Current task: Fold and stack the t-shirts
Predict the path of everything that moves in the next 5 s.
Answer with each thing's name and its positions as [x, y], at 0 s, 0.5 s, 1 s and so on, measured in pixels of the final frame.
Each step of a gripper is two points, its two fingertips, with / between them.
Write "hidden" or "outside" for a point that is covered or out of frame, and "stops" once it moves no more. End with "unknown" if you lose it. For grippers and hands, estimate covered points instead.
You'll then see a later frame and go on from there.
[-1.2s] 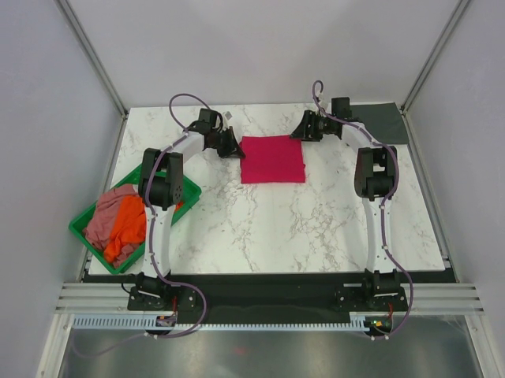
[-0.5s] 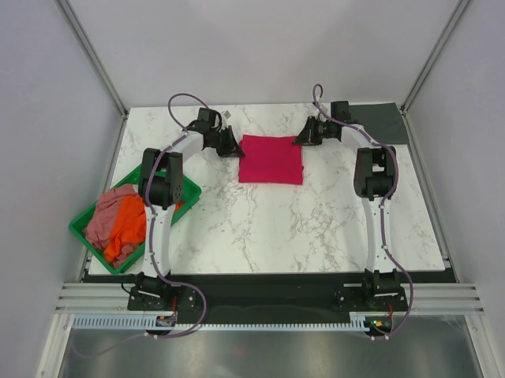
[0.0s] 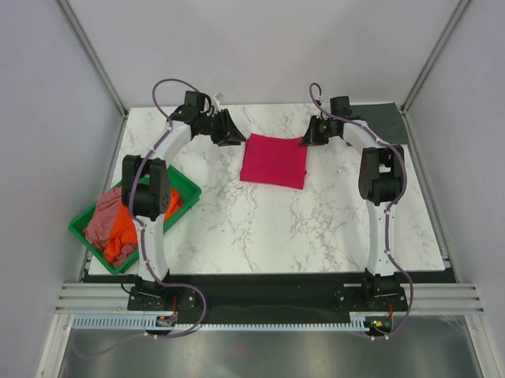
folded crimson t-shirt: [274, 161] [286, 159] [316, 150] [343, 144] [363, 128] [367, 125] [371, 123] stops
robot's left gripper: [241, 143]/[246, 141] [242, 165]/[247, 162] [242, 166]/[247, 164] [241, 168]/[247, 166] [244, 168]/[249, 166] [247, 170]/[252, 168] [248, 172]/[253, 171] [246, 172]/[253, 170] [235, 151]/[251, 153] [224, 179]/[240, 184] [218, 183]/[234, 190]
robot's right gripper: [301, 145]/[301, 145] [315, 145]/[315, 145] [340, 125]/[340, 125] [364, 115]/[364, 115] [381, 96]/[381, 96] [387, 95]/[387, 95] [390, 92]/[390, 92] [385, 94]/[409, 88] [331, 105]/[360, 106] [336, 165]/[361, 171] [332, 169]/[356, 176]

